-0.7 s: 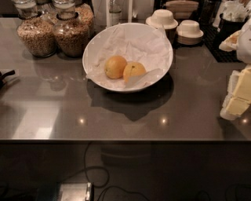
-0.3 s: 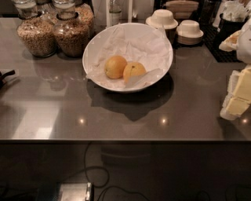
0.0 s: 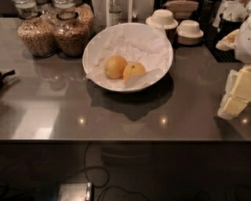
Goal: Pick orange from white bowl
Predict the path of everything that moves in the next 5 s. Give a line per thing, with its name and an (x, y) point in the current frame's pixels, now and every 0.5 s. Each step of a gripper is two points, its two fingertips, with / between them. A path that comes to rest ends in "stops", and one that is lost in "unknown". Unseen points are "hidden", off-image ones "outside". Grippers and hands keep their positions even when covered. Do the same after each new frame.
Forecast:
robot gripper: (224, 116)/(217, 47) (192, 110)/(176, 44) (157, 100)/(142, 38) (126, 88)/(119, 31) (105, 75)/(109, 26) (107, 75)/(113, 31) (110, 76)/(117, 35) (113, 77)/(122, 40) (116, 79)/(127, 43) (119, 79)/(130, 46) (120, 73)/(128, 55)

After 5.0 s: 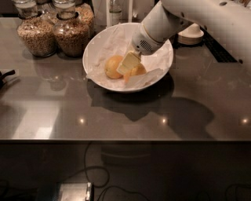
orange: (135, 73) (135, 73) (135, 73) (135, 73) (135, 73) (135, 73) (135, 73) (134, 69) (133, 60) (124, 46) (117, 39)
robot gripper: (120, 73)/(128, 55) (121, 76)/(130, 56) (123, 80)/(132, 57) (125, 83)/(135, 58) (126, 83)/(135, 61) (128, 84)/(135, 63) (128, 84)/(135, 65) (127, 81)/(134, 63) (125, 73)/(131, 53) (118, 61)/(123, 36) (112, 57)/(115, 24)

